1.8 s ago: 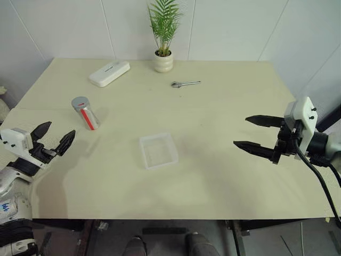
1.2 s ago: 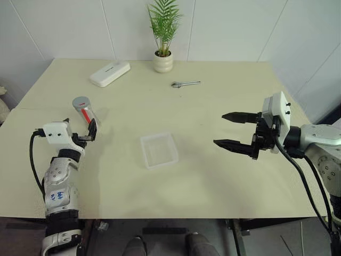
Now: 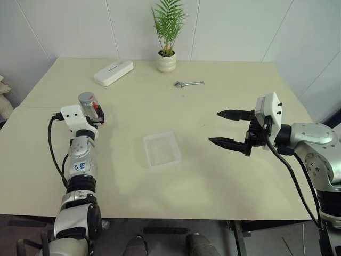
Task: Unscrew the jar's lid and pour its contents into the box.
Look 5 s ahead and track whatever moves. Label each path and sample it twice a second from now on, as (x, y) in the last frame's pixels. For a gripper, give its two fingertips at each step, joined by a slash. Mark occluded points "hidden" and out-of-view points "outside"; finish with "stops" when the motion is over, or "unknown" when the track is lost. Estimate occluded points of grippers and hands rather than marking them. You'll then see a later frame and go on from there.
left gripper: (82, 106)/(99, 105) (82, 108)/(98, 106) (82, 109)/(104, 108) (81, 111)/(106, 109) (80, 111)/(104, 109) (79, 109)/(101, 108) (79, 108)/(100, 106) (79, 106)/(99, 105) (78, 107)/(99, 105) (80, 105)/(103, 104) (81, 104)/(103, 103)
right gripper: (217, 114)/(208, 139) (217, 111)/(208, 136) (216, 108)/(207, 132) (216, 107)/(206, 130) (217, 107)/(207, 130) (217, 107)/(206, 130) (213, 114)/(205, 138) (213, 113)/(205, 137) (215, 112)/(206, 135) stops

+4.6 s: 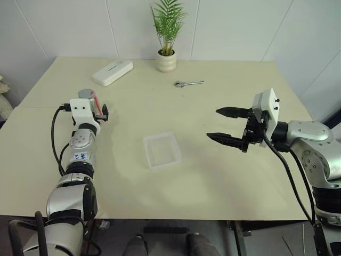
clear jar with gray lid and red stripe: (92, 105) (92, 105) (92, 104) (93, 103) (113, 115) (112, 129) (115, 135) (115, 140) stops
left gripper: (80, 105)/(104, 103) (81, 103)/(103, 103) (83, 102)/(101, 102) (85, 100)/(100, 101) (104, 113)/(119, 116) (107, 123)/(117, 131) (110, 130)/(120, 139) (106, 130)/(119, 147) (103, 138)/(112, 156) (91, 147)/(107, 164) (93, 148)/(113, 159)
right gripper: (216, 111)/(206, 134) (216, 111)/(206, 134) (216, 111)/(207, 134) (216, 110)/(207, 134) (216, 111)/(207, 135) (217, 112)/(207, 135) (217, 111)/(208, 134) (218, 111)/(208, 134) (218, 111)/(208, 134) (218, 114)/(210, 138) (217, 116)/(211, 141)

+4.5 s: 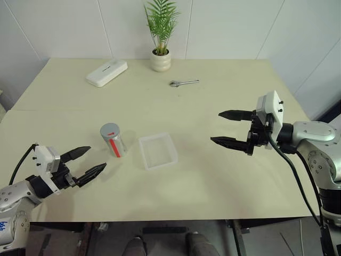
clear jar with gray lid and red stripe: (113, 140) (114, 140) (114, 140) (115, 140) (115, 140) (115, 139) (119, 134) (131, 131) (143, 131) (156, 131) (155, 129)
left gripper: (91, 147)/(107, 164) (93, 148)/(113, 159) (94, 148)/(119, 155) (100, 144)/(126, 147) (103, 139)/(129, 140) (105, 135)/(130, 135) (110, 130)/(130, 131) (123, 126)/(140, 131) (137, 125)/(150, 134) (152, 123)/(160, 137) (151, 121)/(159, 135)
right gripper: (218, 114)/(210, 138) (217, 116)/(211, 141) (215, 118)/(211, 143) (215, 118)/(211, 142) (215, 118)/(211, 142) (215, 117)/(211, 141) (215, 116)/(209, 140) (206, 109)/(195, 133) (184, 103)/(168, 125) (163, 98)/(140, 118) (160, 98)/(137, 118)

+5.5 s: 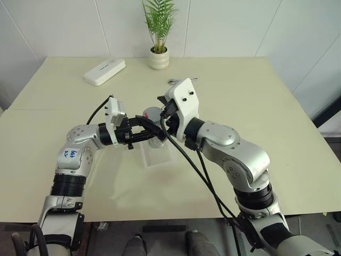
clear jar with gray lid and red stripe: (154, 127) (155, 127) (158, 131) (160, 135) (163, 137) (160, 136) (156, 134) (157, 135) (157, 135) (152, 137) (150, 136)
left gripper: (150, 119)/(158, 133) (150, 119)/(159, 133) (153, 123)/(163, 137) (157, 126)/(166, 142) (160, 126)/(168, 143) (157, 126)/(165, 143) (154, 124)/(162, 142) (156, 125)/(164, 143) (155, 125)/(163, 142) (150, 127)/(158, 144) (148, 126)/(156, 143)
right gripper: (157, 98)/(135, 116) (152, 101)/(137, 114) (154, 106)/(141, 119) (152, 110)/(144, 129) (153, 112)/(147, 132) (149, 111)/(141, 138) (145, 110)/(137, 138) (138, 104)/(130, 134) (139, 107)/(131, 134) (150, 108)/(143, 135) (165, 106)/(157, 133)

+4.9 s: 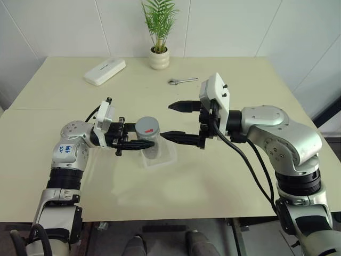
clear jar with gray lid and red stripe: (149, 137) (154, 133) (156, 132) (155, 137) (153, 141) (153, 140) (152, 136) stops
left gripper: (147, 127)/(155, 143) (152, 123)/(160, 140) (153, 122)/(162, 139) (152, 127)/(160, 144) (150, 130)/(158, 148) (150, 129)/(158, 147) (150, 125)/(158, 142) stops
right gripper: (168, 107)/(160, 134) (154, 101)/(145, 128) (142, 102)/(133, 129) (138, 106)/(131, 133) (158, 103)/(149, 129) (169, 101)/(159, 126) (151, 97)/(140, 124) (140, 104)/(131, 130) (143, 106)/(133, 130) (158, 108)/(149, 133) (169, 113)/(161, 140)

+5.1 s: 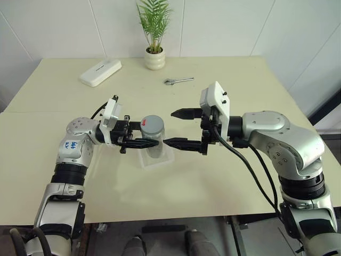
right gripper: (171, 114)/(163, 141) (167, 96)/(156, 124) (146, 99)/(135, 125) (147, 105)/(137, 130) (149, 110)/(139, 135) (150, 110)/(141, 136) (155, 110)/(146, 136) (154, 110)/(146, 136) (152, 108)/(145, 136) (151, 111)/(144, 137) (150, 115)/(144, 134)

